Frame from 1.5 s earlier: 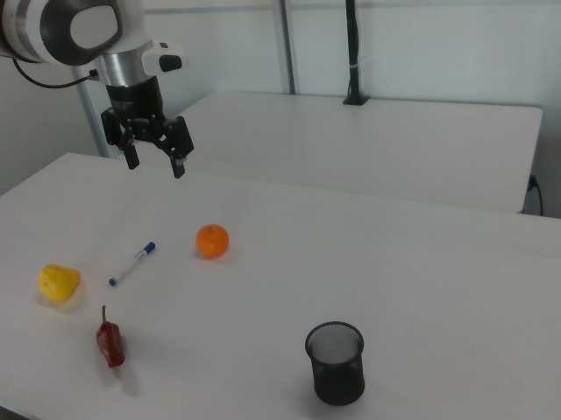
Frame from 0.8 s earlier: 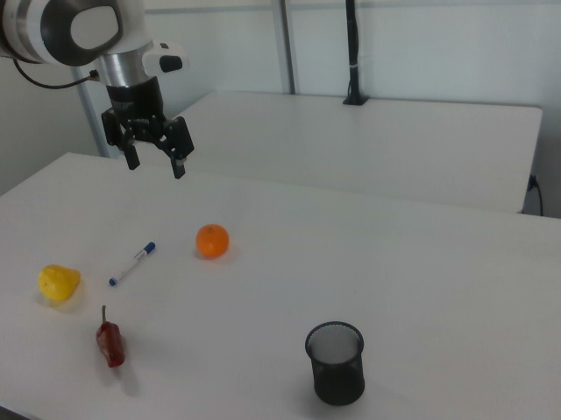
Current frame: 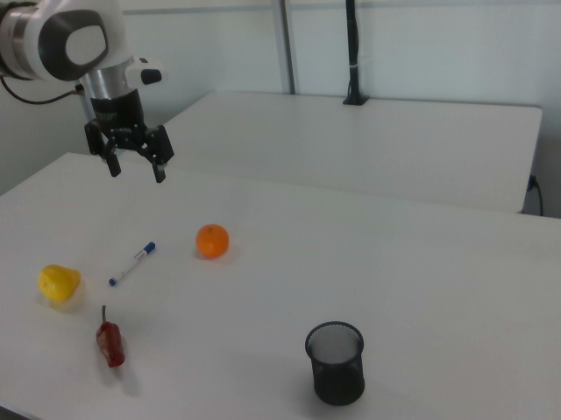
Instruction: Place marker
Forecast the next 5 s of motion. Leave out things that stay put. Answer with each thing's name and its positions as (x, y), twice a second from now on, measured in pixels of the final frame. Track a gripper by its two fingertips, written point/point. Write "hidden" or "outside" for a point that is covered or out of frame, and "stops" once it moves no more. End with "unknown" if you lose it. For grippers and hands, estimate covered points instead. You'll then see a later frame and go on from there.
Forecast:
white marker with blue cap: (132, 264) (132, 264) (132, 264) (132, 264) (132, 264) (132, 264) (136, 258) (140, 251) (141, 237) (135, 212) (123, 193)
gripper: (160, 181)/(119, 175) (163, 197)/(126, 191) (154, 227)/(121, 221) (158, 252)/(128, 247) (155, 259)/(126, 255) (151, 264)/(129, 261) (144, 264)/(138, 263) (145, 262)/(139, 262) (151, 238)/(145, 237) (142, 211)/(136, 210) (131, 193)/(125, 192)

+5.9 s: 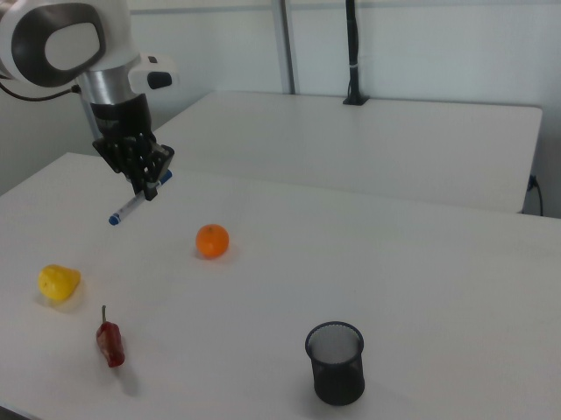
white marker with blue cap: (140, 198) (195, 215) (250, 233) (309, 255) (329, 281) (347, 307) (347, 312) (344, 313) (343, 319) (342, 333) (342, 347)
gripper: (151, 197)/(143, 195) (200, 210)/(192, 208) (262, 229)/(255, 227) (318, 251)/(310, 249) (352, 283)/(345, 280) (359, 303)/(352, 301) (359, 306)/(352, 304) (353, 309)/(346, 307) (349, 311)/(342, 309) (351, 319)/(341, 316) (360, 322)/(326, 313)

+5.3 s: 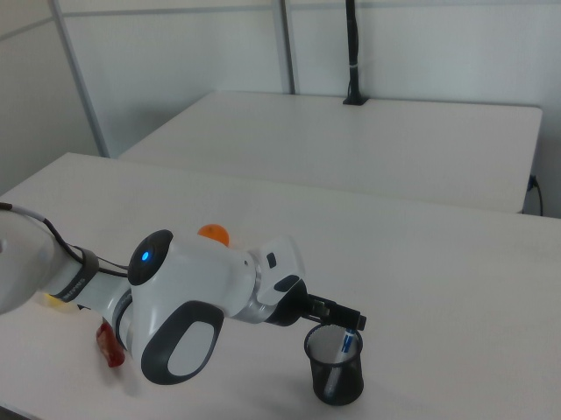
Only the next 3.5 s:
gripper: (360, 322)/(324, 312) (370, 319)/(330, 305) (375, 296)/(334, 274) (309, 221)/(270, 192) (205, 154)/(167, 128) (160, 150)/(122, 132) (176, 168)/(135, 159) (188, 167)/(145, 160)

